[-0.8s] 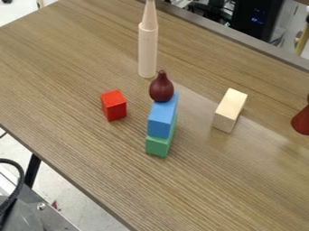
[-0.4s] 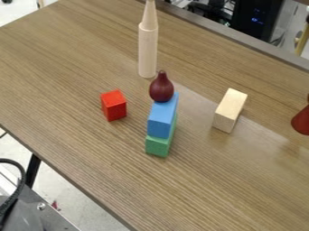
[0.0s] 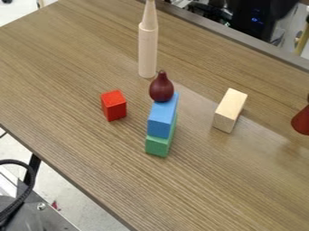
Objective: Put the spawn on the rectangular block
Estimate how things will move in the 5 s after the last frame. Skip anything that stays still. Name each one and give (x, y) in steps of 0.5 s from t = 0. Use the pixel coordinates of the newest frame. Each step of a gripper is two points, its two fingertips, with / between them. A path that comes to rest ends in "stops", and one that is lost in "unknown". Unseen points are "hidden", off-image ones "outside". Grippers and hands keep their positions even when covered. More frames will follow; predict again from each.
red wooden pawn: (307, 113) (307, 113) (307, 113) (307, 113) (307, 113) (307, 114) (293, 104) (274, 90) (254, 76) (245, 75) (242, 84)
black robot gripper: outside outside (299, 75)/(307, 83) (304, 84)/(307, 92) (307, 94)/(307, 101) (307, 100)/(307, 105) (291, 91)/(299, 94) (269, 79)/(286, 80) (246, 67)/(273, 67) (235, 67)/(265, 66) (233, 77)/(262, 77)

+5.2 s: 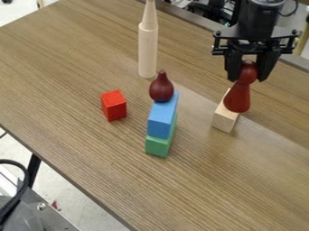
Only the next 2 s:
red wooden pawn: (240, 88) (240, 88) (235, 87) (227, 86) (225, 85)
natural wood rectangular block: (230, 110) (229, 110) (225, 108) (219, 107) (217, 106)
black robot gripper: (232, 81)/(261, 81) (231, 81)/(260, 81) (223, 82)/(255, 82) (208, 85)/(248, 86) (204, 85)/(244, 86)

